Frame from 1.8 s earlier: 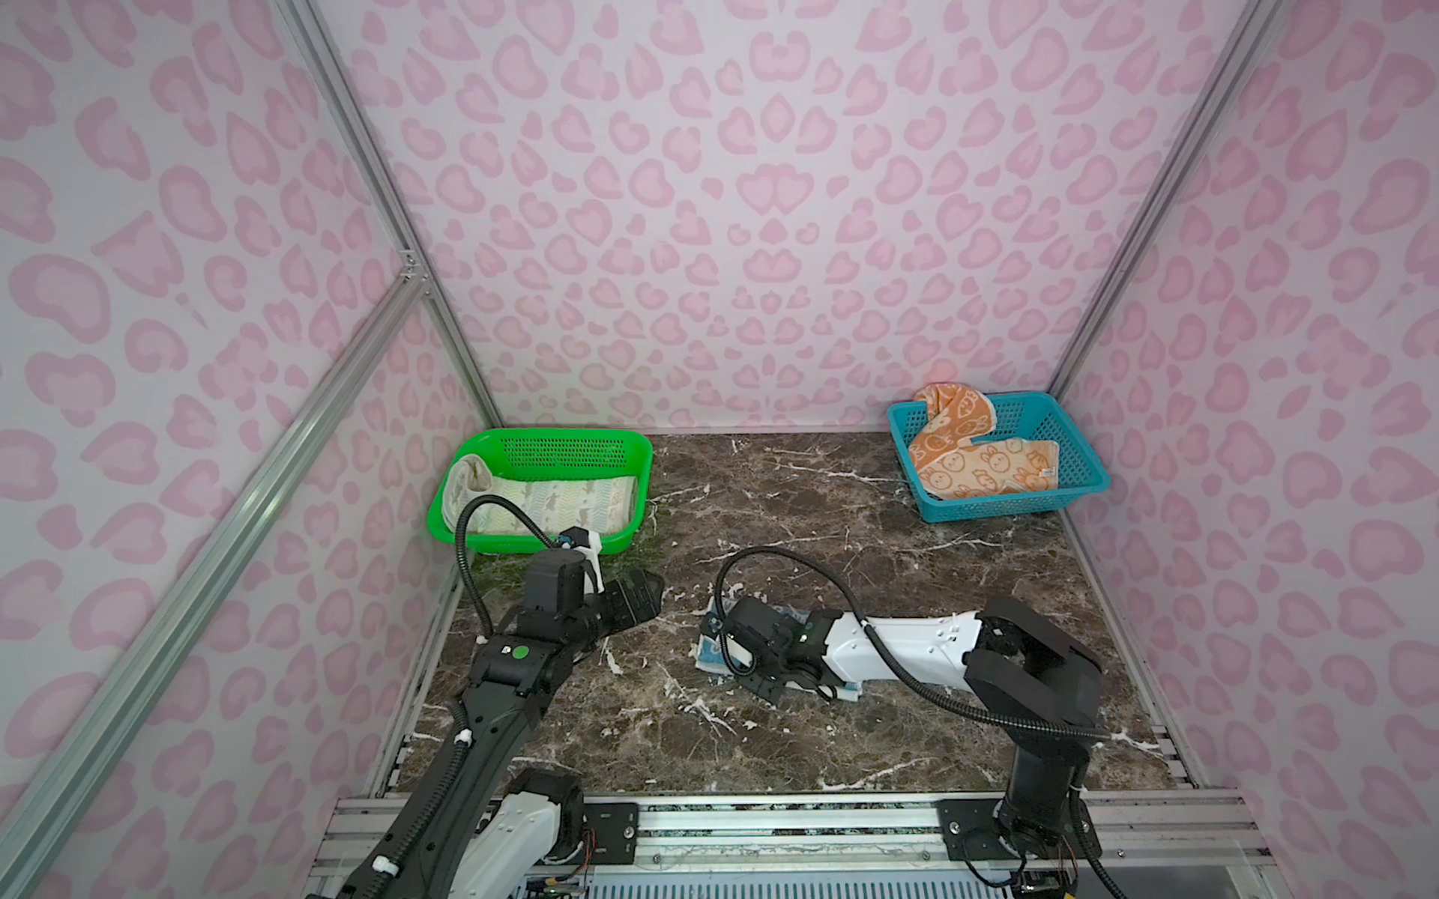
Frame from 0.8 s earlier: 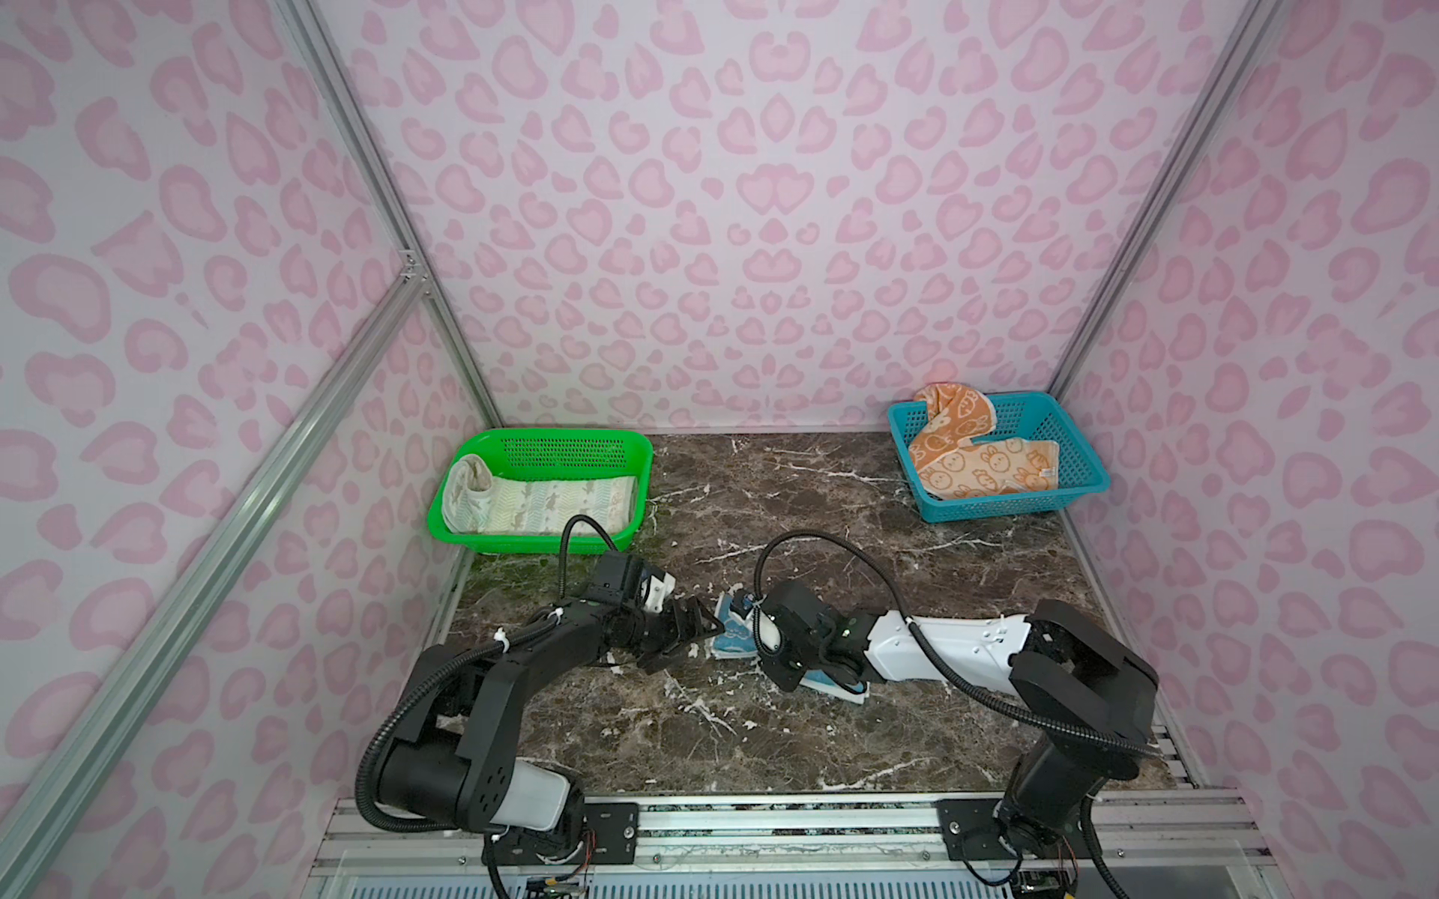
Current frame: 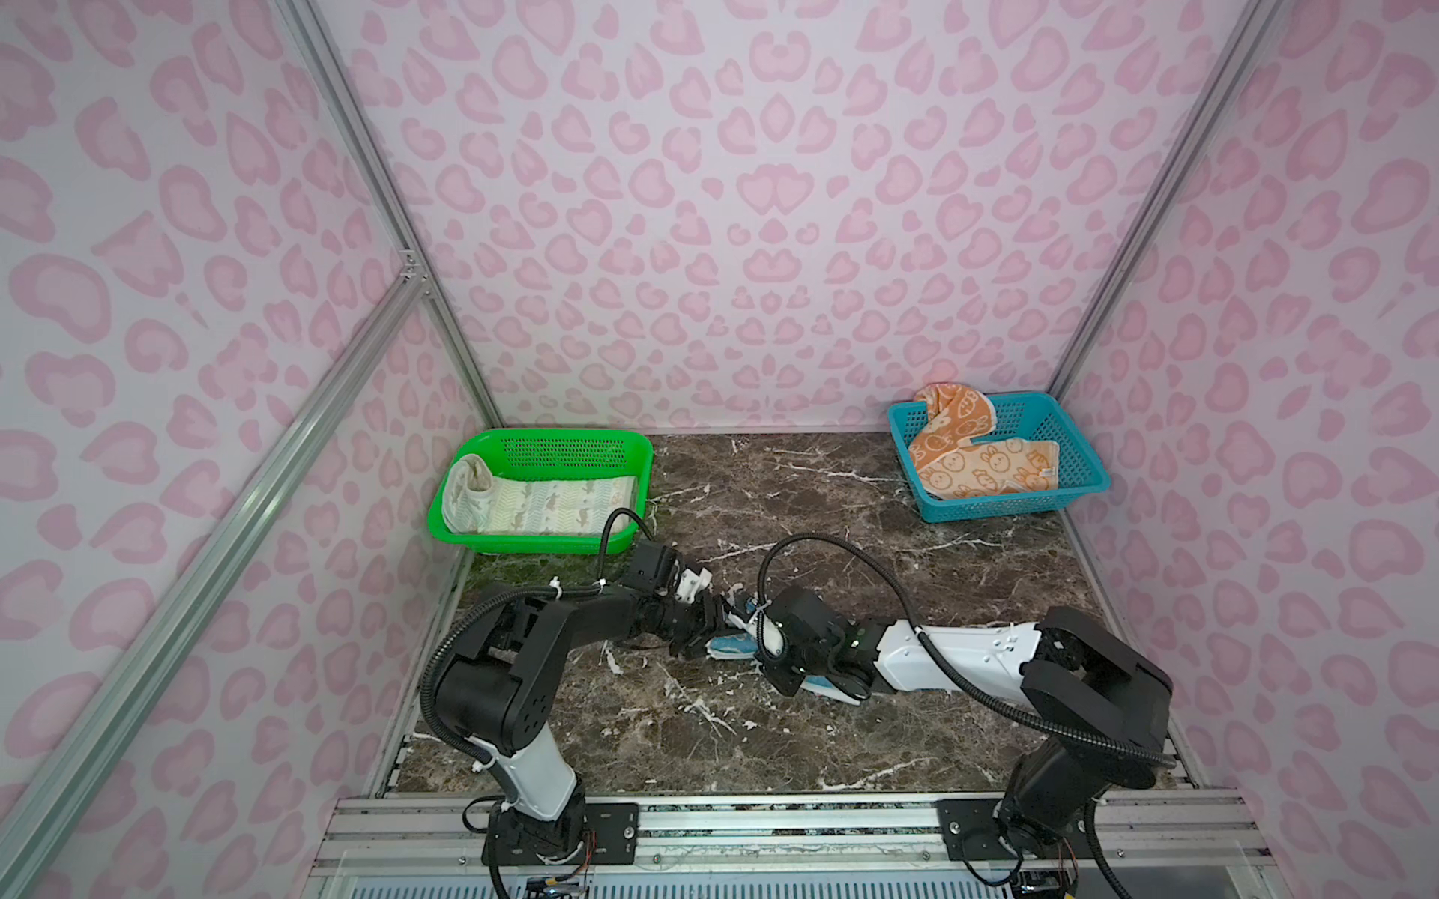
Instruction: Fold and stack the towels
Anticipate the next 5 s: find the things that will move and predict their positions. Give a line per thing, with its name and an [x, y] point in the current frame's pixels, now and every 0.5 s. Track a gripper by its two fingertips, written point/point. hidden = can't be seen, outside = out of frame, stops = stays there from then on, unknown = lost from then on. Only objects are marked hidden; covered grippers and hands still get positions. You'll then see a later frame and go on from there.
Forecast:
blue patterned towel: [787, 654] [785, 652] [775, 622] [718, 551] [655, 487] [610, 479] [581, 486] [564, 501] stops
robot's left gripper: [728, 641]/[747, 628] [735, 631]/[735, 630] [739, 591]/[740, 591] [719, 504]/[720, 504] [632, 456]/[632, 456] [558, 461]/[558, 461] [531, 482]/[532, 481] [509, 496]/[551, 477] [498, 463]/[545, 446] [516, 474]/[566, 458] [498, 472]/[549, 455]
robot's right gripper: [758, 655]/[758, 654] [748, 665]/[766, 639] [756, 629]/[797, 593] [757, 587]/[807, 558] [742, 590]/[790, 559] stops

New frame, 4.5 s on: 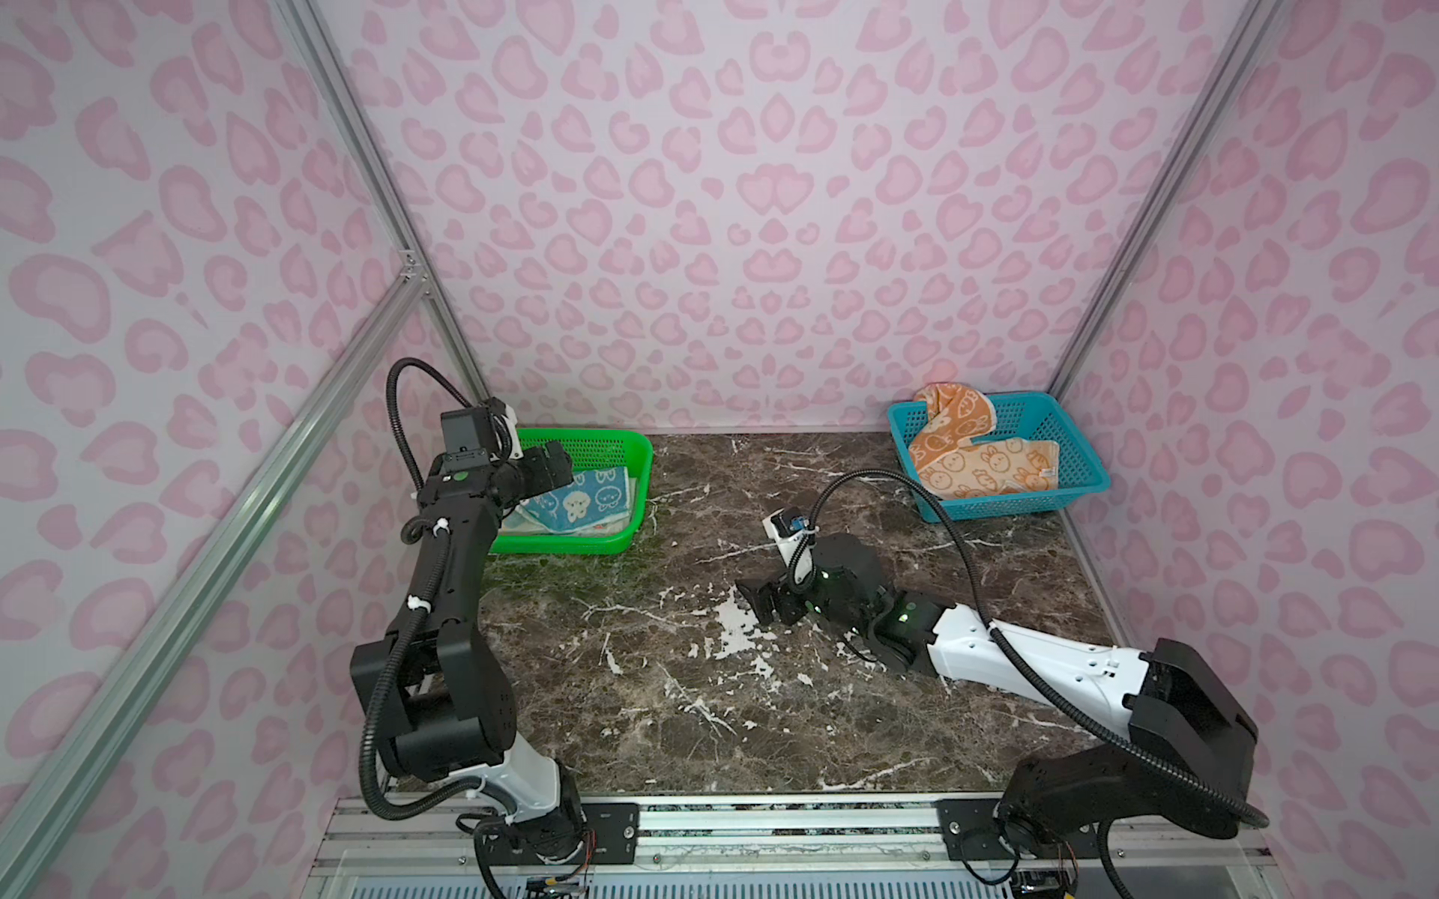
robot's left gripper: [516, 474]/[566, 458] [498, 472]/[549, 455] [494, 478]/[533, 462] [507, 471]/[508, 471] [492, 470]/[492, 470] [467, 467]/[480, 463] [459, 459]/[500, 446] [508, 467]/[559, 456] [562, 493]/[616, 489] [633, 520]/[683, 525] [703, 544]/[750, 555]
robot's right gripper: [739, 581]/[784, 549] [742, 584]/[787, 553] [676, 539]/[698, 525] [615, 503]/[622, 499] [615, 520]/[623, 517] [609, 523]/[618, 520] [613, 529]/[624, 524] [638, 518]/[663, 505] [744, 476]/[786, 460] [891, 457]/[938, 455] [934, 462]/[978, 465]

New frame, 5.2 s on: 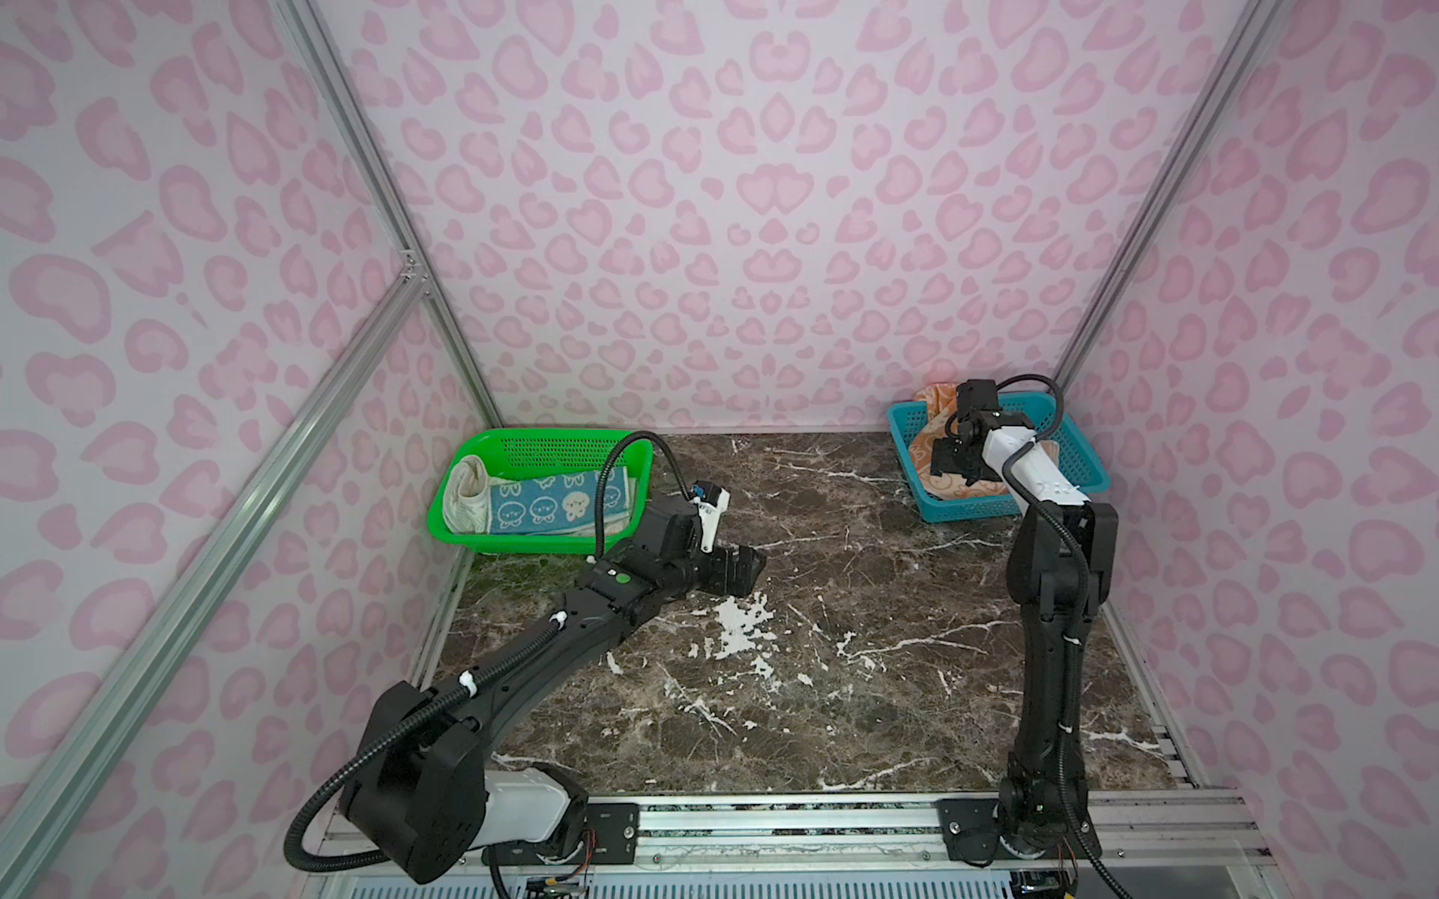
orange rabbit towel: [976, 449] [976, 449] [976, 448] [963, 442] [841, 473] [812, 540] [812, 584] stops
robot's left gripper: [717, 549]/[763, 560] [732, 550]/[778, 561] [735, 547]/[781, 557] [735, 538]/[781, 549] [703, 505]/[754, 518] [681, 519]/[733, 532] [699, 543]/[747, 555] [702, 576]/[748, 584] stops
robot's right gripper: [940, 467]/[982, 471] [941, 477]/[969, 480] [961, 463]/[963, 463] [973, 407]/[974, 407] [867, 393]/[868, 393] [875, 542]/[885, 544] [857, 559]/[887, 554] [823, 654]/[851, 639] [831, 639]/[857, 626] [828, 632]/[834, 629] [819, 598]/[820, 598]

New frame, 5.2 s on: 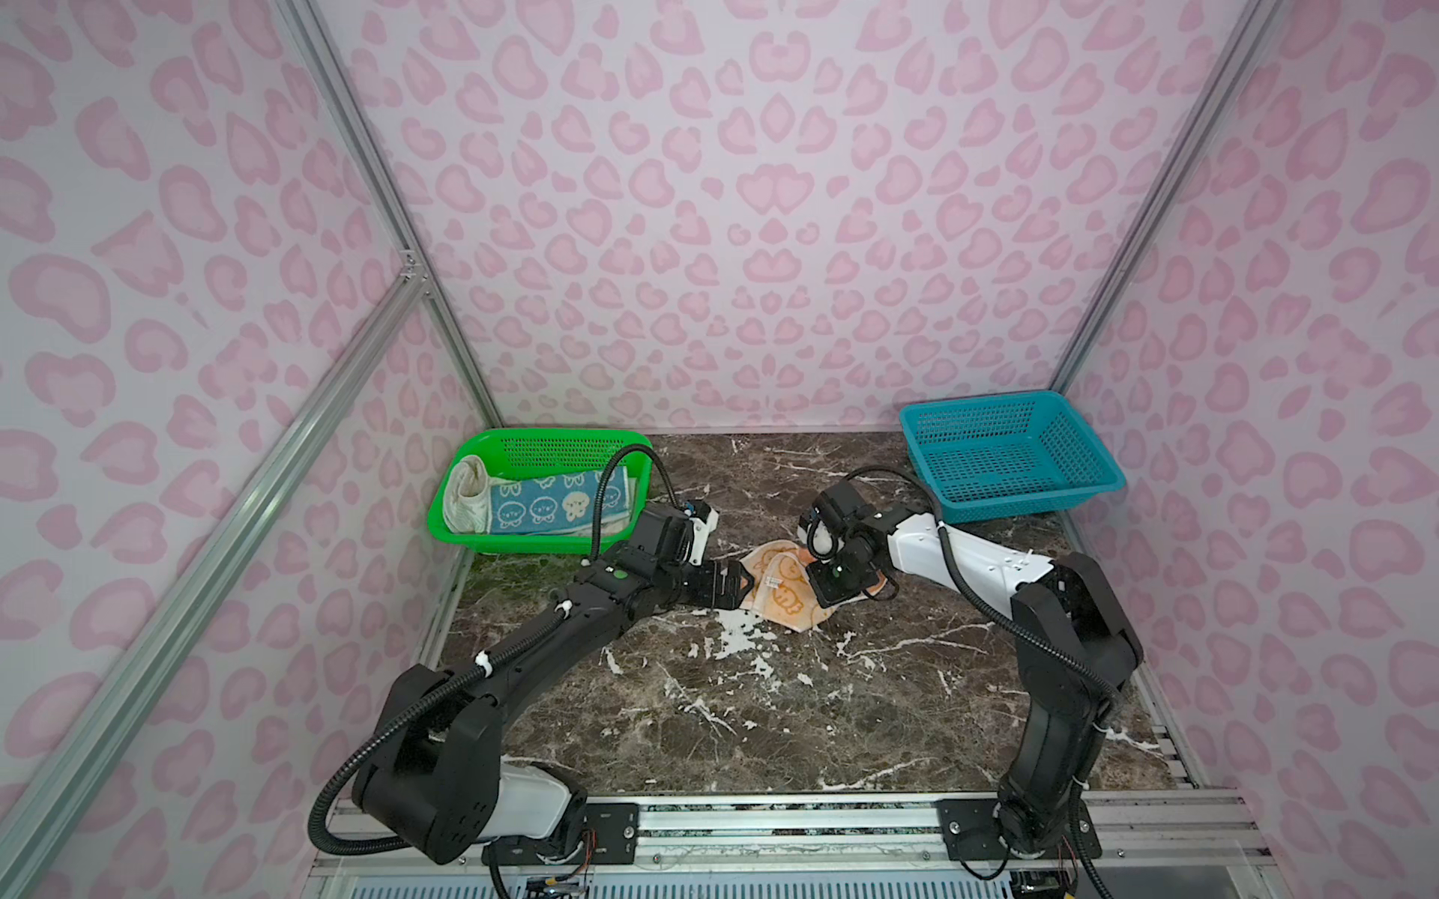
orange rabbit towel: [803, 582] [804, 577] [807, 575] [809, 578] [812, 578] [793, 547] [784, 556] [773, 596] [778, 580] [769, 584] [767, 609]
robot's left gripper: [705, 574]/[752, 581] [720, 582]/[763, 590] [749, 598]/[787, 611] [766, 589]/[785, 596] [775, 596]/[775, 596] [769, 519]/[770, 520] [721, 494]/[721, 495] [719, 492]/[719, 492] [726, 460]/[726, 460] [715, 488]/[715, 488] [710, 546]/[711, 547]
robot's right gripper: [818, 597]/[819, 596] [825, 554]/[826, 554] [837, 551]/[837, 551] [845, 555]/[845, 555] [850, 552]/[851, 552] [862, 516]/[863, 516] [890, 506]/[891, 505] [906, 494]/[907, 493] [871, 457]/[872, 456] [847, 505]/[847, 505] [843, 562]/[844, 562]

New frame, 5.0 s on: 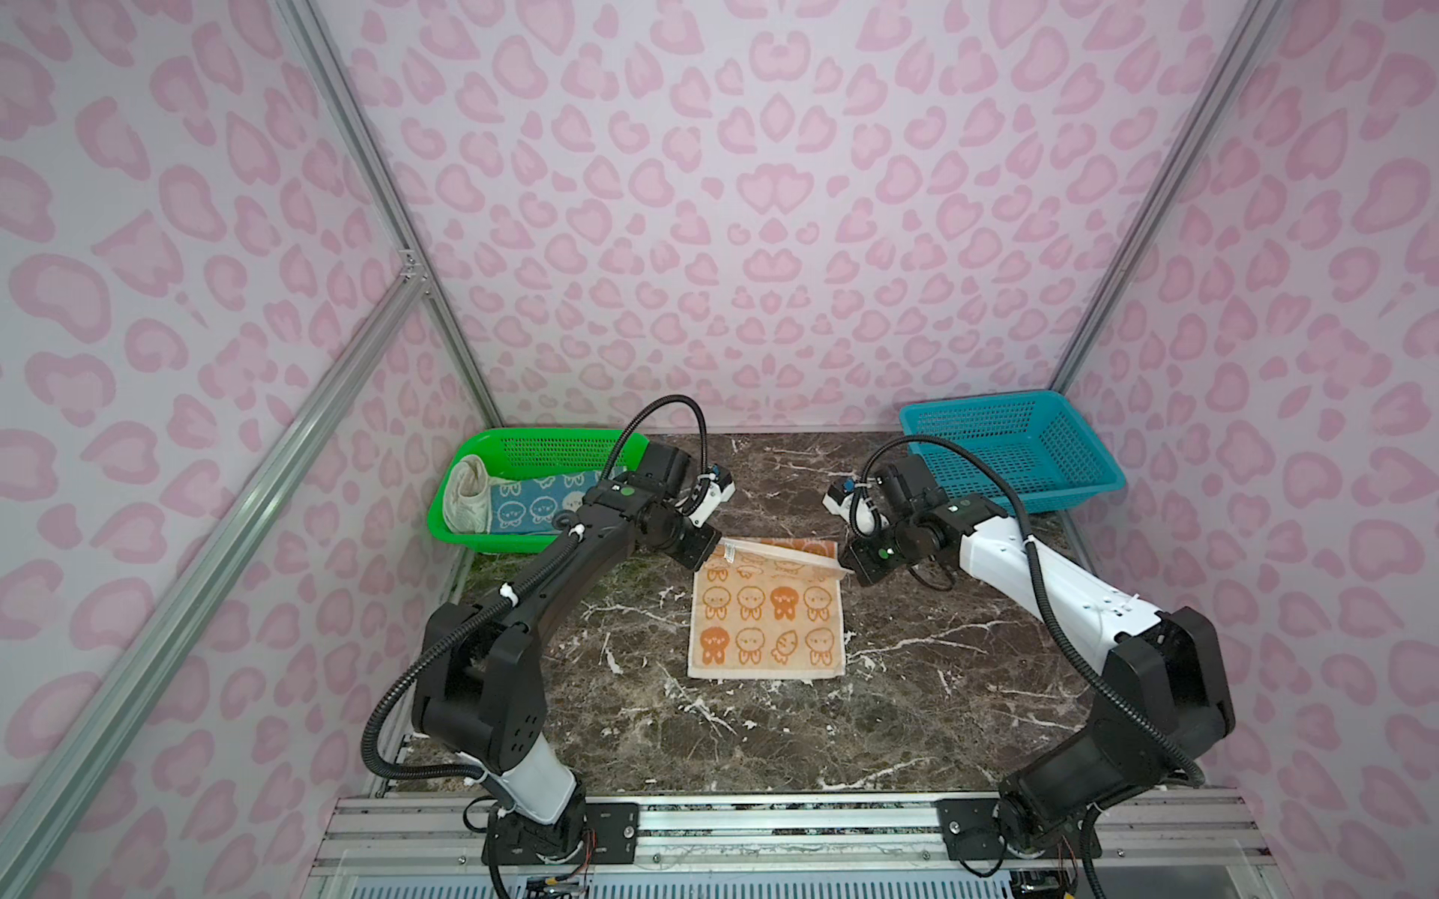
robot's left gripper: [710, 546]/[711, 547] [705, 592]/[706, 592] [708, 622]/[709, 623] [706, 630]/[707, 631] [705, 646]/[711, 650] [697, 649]/[719, 663] [705, 640]/[724, 650] [722, 672]/[722, 672] [735, 683]/[735, 683] [719, 605]/[740, 610] [683, 566]/[714, 562]
robot's right gripper: [843, 562]/[844, 562] [836, 616]/[837, 616] [831, 641]/[831, 640] [829, 662]/[830, 662] [828, 679]/[829, 678] [820, 690]/[836, 673] [813, 683]/[823, 674] [812, 694]/[818, 690] [834, 688]/[840, 684] [826, 624]/[843, 619] [840, 566]/[863, 568]

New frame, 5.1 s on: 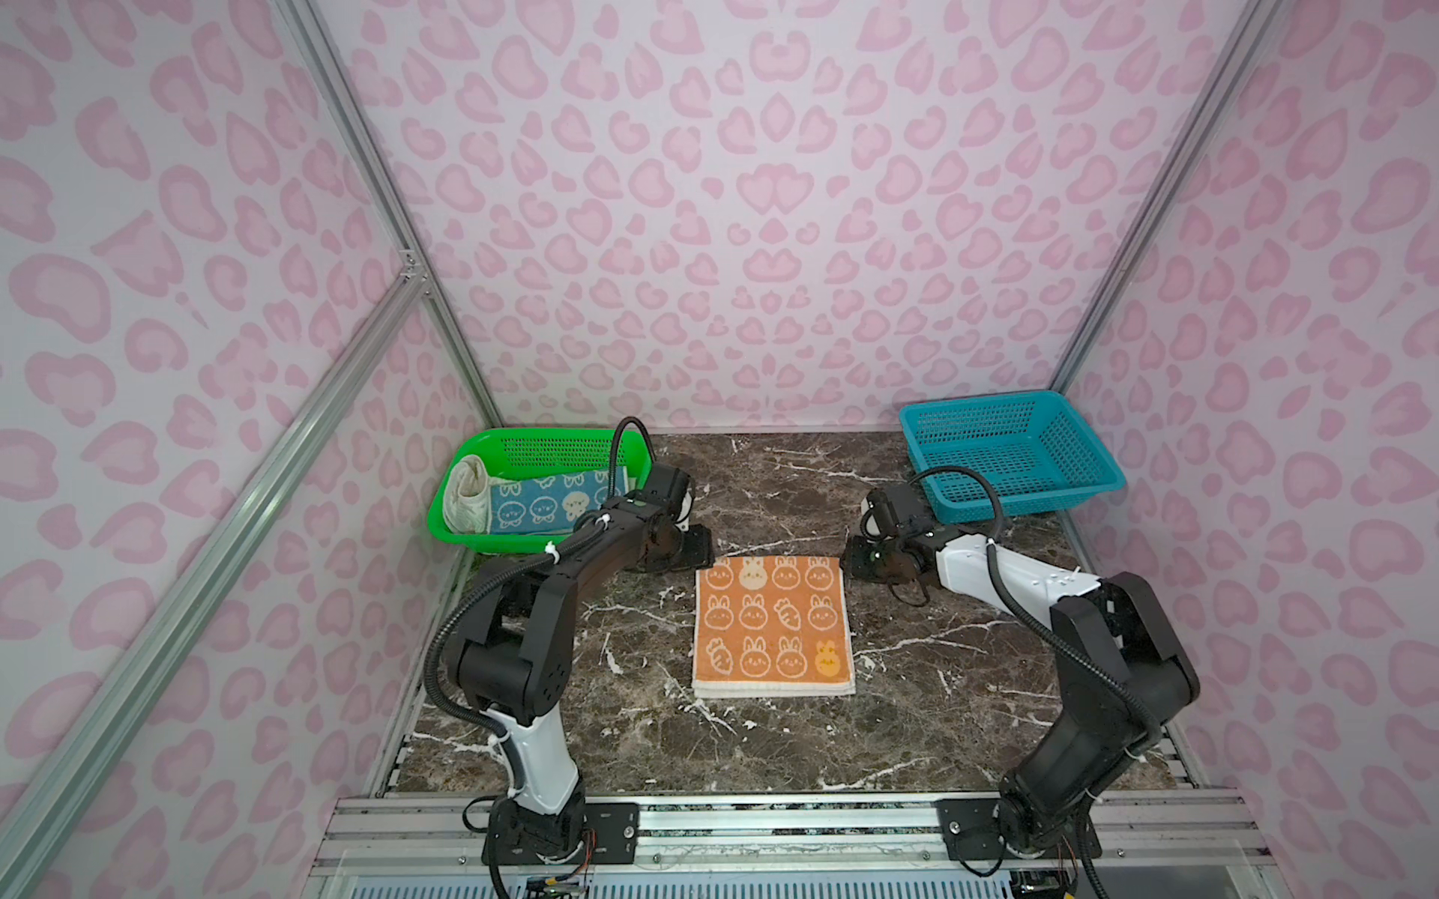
robot's left gripper: [684, 560]/[714, 556] [689, 559]/[711, 556] [699, 556]/[710, 555] [706, 551]/[706, 551] [709, 545]/[709, 545] [700, 582]/[700, 582] [700, 633]/[700, 633] [696, 650]/[696, 650] [676, 643]/[705, 642] [709, 639]/[726, 637] [702, 652]/[717, 651]
robot's right gripper: [840, 564]/[862, 567] [831, 560]/[844, 563] [831, 561]/[836, 562] [832, 557]/[832, 558] [831, 556]/[832, 556] [842, 599]/[843, 599] [849, 649]/[850, 649] [845, 666]/[849, 665] [840, 665]/[859, 659] [813, 665]/[833, 659] [816, 668]/[836, 664]

